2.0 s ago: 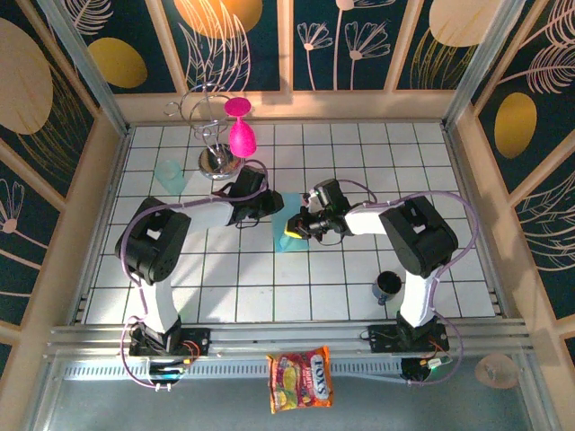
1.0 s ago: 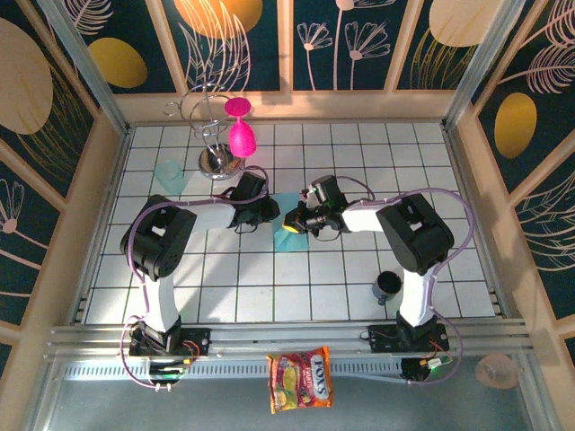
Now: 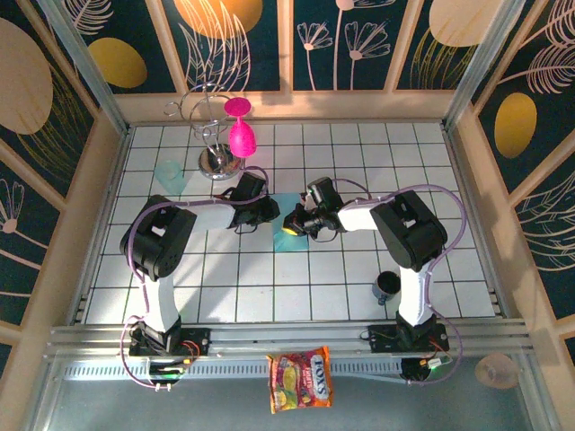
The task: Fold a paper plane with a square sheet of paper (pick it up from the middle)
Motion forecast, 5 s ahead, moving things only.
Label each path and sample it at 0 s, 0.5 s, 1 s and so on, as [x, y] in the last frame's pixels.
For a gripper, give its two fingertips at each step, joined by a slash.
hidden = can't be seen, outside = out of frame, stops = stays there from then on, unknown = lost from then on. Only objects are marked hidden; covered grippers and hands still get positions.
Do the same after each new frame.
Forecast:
robot's left gripper: [270, 213]/[275, 211] [270, 213]/[275, 211] [270, 213]/[275, 211] [270, 213]/[275, 211] [269, 211]/[274, 209] [254, 198]/[262, 195] [261, 204]/[265, 202] [278, 221]/[278, 221] [274, 224]/[275, 224] stops

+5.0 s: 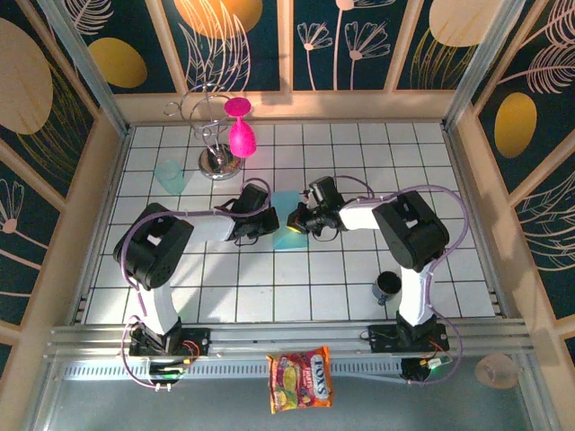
robot's left gripper: [273, 225]/[274, 225] [273, 225]/[273, 224] [272, 224]/[273, 224] [272, 224]/[272, 224] [272, 225]/[273, 225] [279, 219]/[279, 219] [283, 235]/[284, 235] [287, 234]/[288, 234] [283, 237]/[283, 236] [282, 238]/[282, 238] [272, 247]/[272, 247]
robot's right gripper: [288, 225]/[288, 225] [306, 213]/[307, 213] [291, 219]/[292, 220] [302, 208]/[302, 208] [288, 222]/[288, 222] stops

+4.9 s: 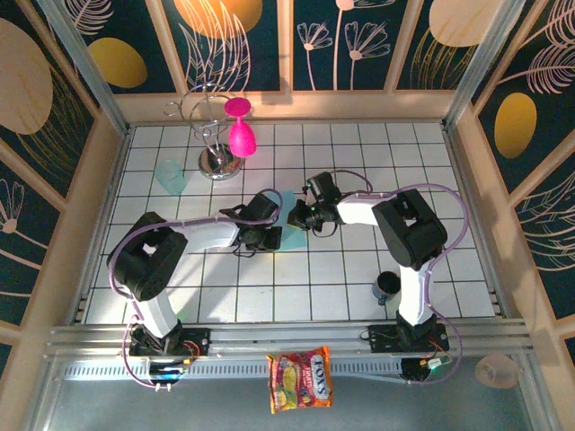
robot's left gripper: [275, 244]/[276, 244] [266, 243]/[266, 243] [284, 237]/[285, 237] [283, 241]/[284, 241] [277, 248]/[277, 248] [280, 239]/[281, 239] [274, 244]/[274, 244] [274, 243]/[275, 243] [274, 240]/[275, 240] [279, 240]/[280, 240] [276, 244]/[277, 244]

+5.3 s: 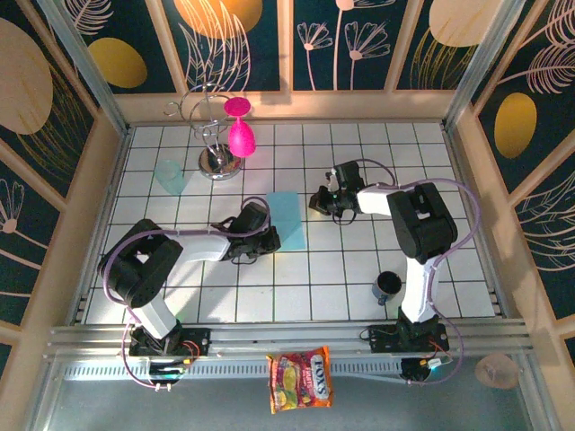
light blue paper sheet: [286, 221] [286, 221] [286, 221] [286, 221] [286, 220] [289, 212] [294, 192] [291, 191] [289, 190] [289, 188] [284, 188]
robot's left gripper: [277, 244]/[277, 244] [279, 225]/[287, 221] [272, 221]/[279, 217] [269, 228]/[276, 224] [269, 228]/[275, 224] [263, 225]/[272, 219] [250, 208]/[269, 198] [265, 207]/[279, 198] [275, 203]/[281, 197] stops
robot's right gripper: [309, 205]/[310, 206] [301, 212]/[307, 215] [295, 215]/[300, 219] [287, 223]/[292, 226] [284, 225]/[290, 228] [283, 221]/[284, 221] [296, 193]/[296, 193] [290, 188]/[291, 188] stops

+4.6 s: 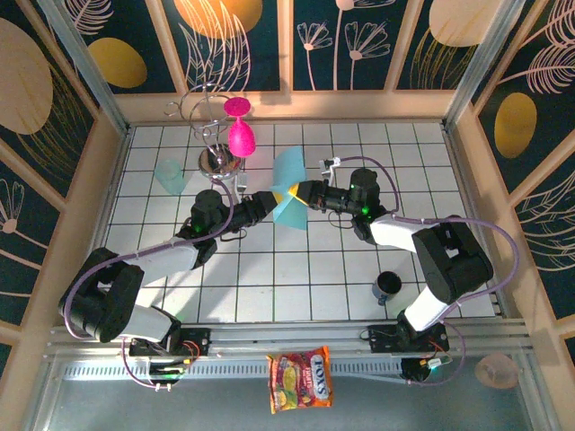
light blue paper sheet: [289, 188] [283, 189] [284, 190] [281, 190] [258, 178] [263, 188] [278, 205] [281, 211] [279, 212] [277, 213] [279, 218]
robot's left gripper: [276, 202]/[281, 197] [278, 204]/[283, 197] [276, 202]/[279, 199] [275, 202]/[276, 202] [250, 183]/[251, 183] [253, 201]/[254, 201] [280, 216]/[292, 217] [248, 209]/[268, 204] [230, 227]/[253, 216] [231, 225]/[256, 214] [244, 225]/[266, 215]
robot's right gripper: [289, 189]/[289, 189] [286, 190]/[287, 191] [286, 194]/[287, 194] [296, 191]/[299, 195] [327, 185]/[334, 189] [342, 190]/[350, 195] [351, 192]/[360, 197] [301, 205]/[308, 207] [274, 223]/[279, 224] [276, 234]/[280, 234] [278, 224]/[283, 224]

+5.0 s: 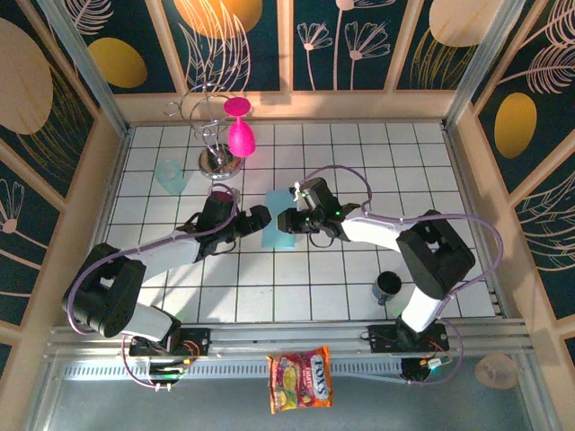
robot's left gripper: [245, 225]/[267, 215] [254, 230]/[267, 222] [256, 236]/[265, 231] [260, 240]/[268, 235] [268, 229]/[275, 225] [268, 230]/[273, 227] [270, 224]/[274, 222] [270, 220]/[271, 220] stops
robot's right gripper: [278, 223]/[284, 223] [287, 225]/[292, 226] [289, 226]/[293, 227] [289, 225]/[293, 227] [290, 225]/[294, 227] [290, 225]/[294, 227] [290, 225]/[294, 227] [294, 212]/[304, 214] [282, 223]/[297, 214] [271, 240]/[282, 225] [272, 235]/[281, 223]

